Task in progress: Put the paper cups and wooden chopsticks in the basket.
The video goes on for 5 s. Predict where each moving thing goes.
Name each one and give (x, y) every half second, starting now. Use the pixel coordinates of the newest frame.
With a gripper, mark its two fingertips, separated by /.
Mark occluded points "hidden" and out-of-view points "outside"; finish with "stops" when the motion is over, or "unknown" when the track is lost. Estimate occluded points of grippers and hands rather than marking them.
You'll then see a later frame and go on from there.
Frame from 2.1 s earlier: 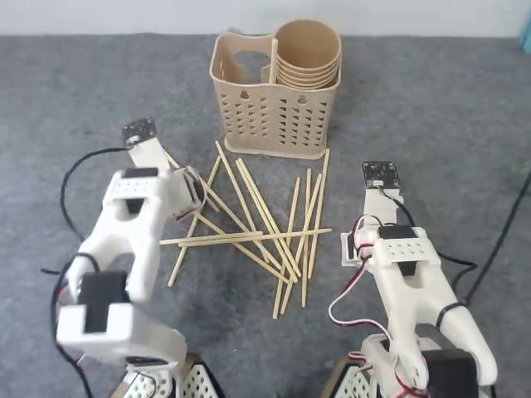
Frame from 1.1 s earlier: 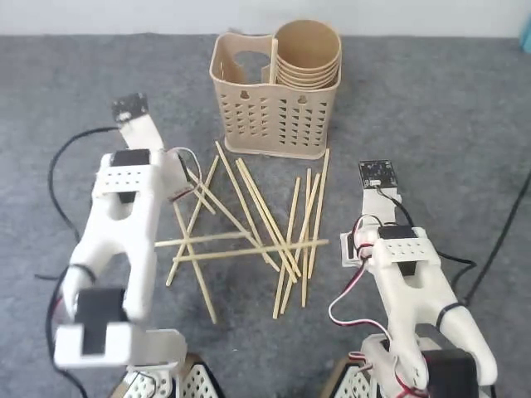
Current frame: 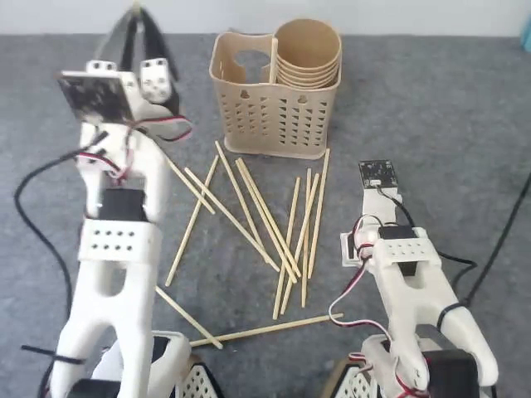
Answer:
wooden chopstick: (139, 81) (183, 37) (207, 57) (231, 75) (249, 79) (258, 63) stops
left gripper: (133, 9)/(141, 8) (166, 0)/(174, 0) (186, 28)/(210, 29) (188, 57)/(226, 57) (117, 115)/(160, 110) (75, 245)/(104, 232) (74, 281)/(100, 265) (40, 289)/(61, 270) (40, 289)/(61, 270) (40, 289)/(61, 270) (44, 285)/(66, 267)
right gripper: (355, 256)/(382, 256) (355, 255)/(382, 255) (355, 255)/(382, 255) (355, 255)/(382, 255) (353, 258)/(380, 257) (332, 281)/(357, 273) (274, 331)/(286, 306) (246, 343)/(252, 316) (242, 350)/(246, 322) (240, 333)/(242, 327) (252, 306)/(256, 300)

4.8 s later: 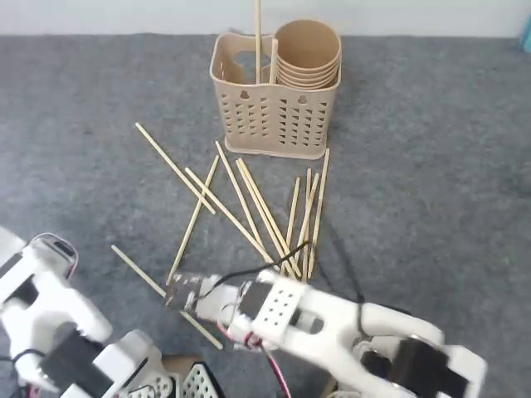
wooden chopstick: hidden (278, 275) (290, 261) (295, 255) (298, 238) (310, 171) (293, 79) (247, 42) hidden hidden (232, 63)
wooden chopstick: (167, 297) (167, 297) (167, 297) (163, 299) (155, 285) (143, 224) (146, 209) (159, 203) stops
wooden chopstick: (272, 90) (272, 90) (272, 90) (272, 90) (272, 90) (272, 90) (272, 90) hidden hidden (231, 80) (230, 77)
left gripper: (40, 289)/(61, 270) (50, 280)/(73, 262) (90, 265)/(117, 248) (112, 256)/(130, 245) (115, 237)/(122, 233) (102, 176)/(110, 173) (103, 166)/(110, 162) (119, 160)/(126, 157) (123, 158)/(130, 156) stops
right gripper: (242, 328)/(245, 322) (267, 274)/(273, 268) (277, 257)/(283, 252) (280, 250)/(287, 245) (285, 231)/(292, 227) (303, 159)/(313, 160) (293, 66)/(305, 67) (241, 9)/(252, 9) (227, 0)/(241, 0) (234, 21)/(257, 20) (256, 73)/(293, 71)

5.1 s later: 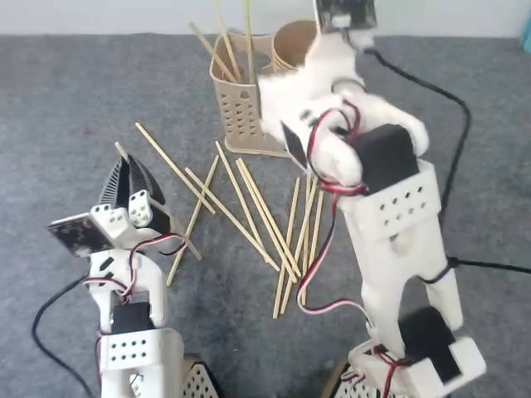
wooden chopstick: (158, 201) (141, 176) (158, 99) (195, 29) (216, 34) (226, 57) stops
left gripper: (122, 157)/(129, 154) (103, 125)/(114, 122) (118, 68)/(130, 64) (166, 0)/(175, 0) (202, 0)/(211, 0) (203, 3)/(222, 3) (172, 36)/(210, 32) (136, 137)/(165, 123) (141, 150)/(159, 138) (148, 132)/(155, 128) (147, 134)/(153, 130)
right gripper: (261, 83)/(300, 81) (342, 199)/(378, 197) (344, 240)/(373, 239) (343, 222)/(371, 227) (342, 221)/(370, 226) (342, 221)/(370, 226) (342, 222)/(370, 227) (341, 224)/(369, 228) (341, 225)/(369, 229) (339, 225)/(366, 229) (335, 226)/(363, 230)

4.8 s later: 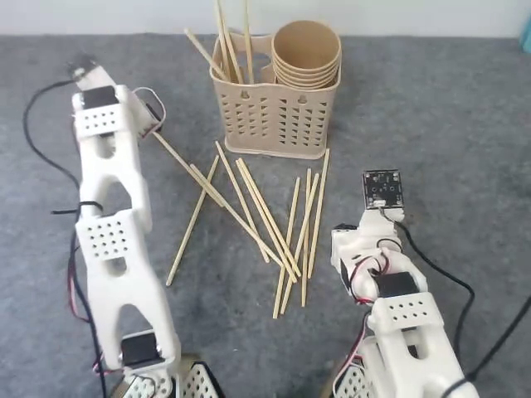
wooden chopstick: (183, 163) (179, 179) (175, 190) (169, 193) (166, 199) (167, 216) (160, 214) (156, 208) stops
left gripper: (145, 128)/(152, 124) (149, 144)/(155, 141) (150, 155)/(157, 151) (149, 155)/(156, 152) (148, 160)/(155, 158) (151, 181)/(158, 179) (150, 190)/(156, 188) stops
right gripper: (335, 226)/(363, 230) (335, 226)/(363, 230) (335, 227)/(363, 230) (334, 230)/(362, 232) (334, 231)/(361, 233) (327, 226)/(352, 227) (315, 217)/(339, 216) (314, 215)/(337, 213) (314, 216)/(336, 214) (313, 216)/(332, 214) (314, 213)/(328, 212)

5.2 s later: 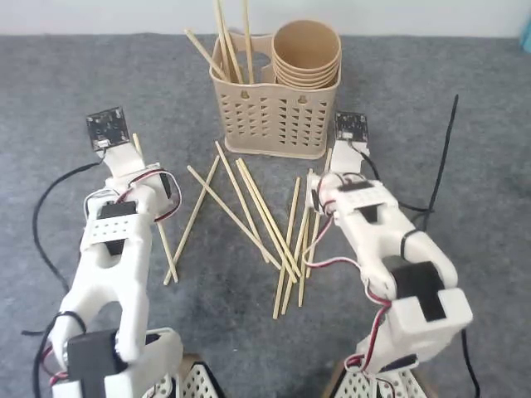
wooden chopstick: (156, 207) (156, 208) (156, 209) (154, 208) (154, 206) (153, 201) (153, 201) (153, 201) (149, 195) (136, 156) (152, 84)
wooden chopstick: (319, 213) (333, 211) (363, 206) (346, 121) (295, 56) (247, 37) hidden hidden (229, 60) stops
left gripper: (148, 190)/(154, 188) (148, 190)/(154, 188) (148, 191)/(154, 189) (146, 187)/(153, 186) (145, 185)/(152, 183) (144, 179)/(151, 177) (144, 179)/(151, 177) (144, 178)/(151, 177) (139, 168)/(146, 166) (123, 124)/(131, 121) (138, 46)/(147, 45)
right gripper: (315, 211)/(327, 211) (331, 203)/(338, 204) (363, 194)/(369, 195) (347, 104)/(358, 104) (300, 28)/(312, 27) (249, 0)/(259, 0) (228, 15)/(246, 10) (239, 28)/(265, 26) (301, 123)/(340, 123) (330, 210)/(364, 212) (327, 216)/(361, 221)

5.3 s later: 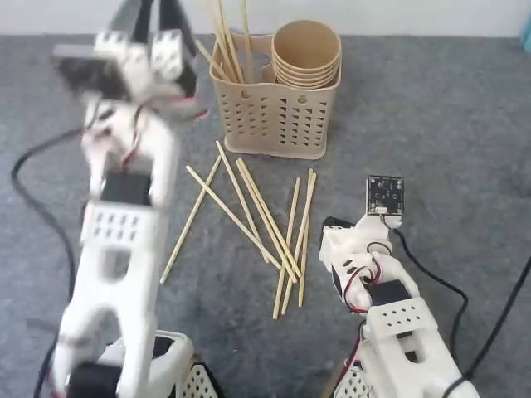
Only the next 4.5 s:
wooden chopstick: (250, 63) (250, 63) (250, 63) (250, 63) (257, 84) (216, 210) (195, 269) stops
wooden chopstick: (236, 65) (236, 65) (236, 65) (234, 65) (233, 87) (209, 214) (198, 275) stops
wooden chopstick: (227, 61) (227, 61) hidden (227, 61) (227, 87) (199, 209) (182, 258) stops
wooden chopstick: (162, 41) (208, 28) (233, 38) (244, 56) (252, 85) (219, 217) (202, 280) stops
wooden chopstick: (229, 60) (229, 60) hidden (229, 60) (230, 86) (195, 201) (178, 257) stops
wooden chopstick: (227, 80) (227, 80) hidden hidden (221, 99) (191, 205) (176, 260) stops
beige plastic basket: (275, 98) (275, 98) (275, 98) (275, 98) (269, 116) (249, 177) (240, 205) stops
stack of brown paper cups: (305, 68) (305, 68) (305, 68) (305, 68) (297, 108) (254, 234) (233, 292) stops
left gripper: (147, 0)/(156, 0) (200, 0)/(208, 0) (221, 0)/(235, 0) (203, 25)/(235, 25) (146, 106)/(180, 103) (154, 122)/(186, 118) (144, 125)/(180, 120) (137, 160)/(173, 161) (137, 204)/(171, 211) (137, 238)/(169, 250)

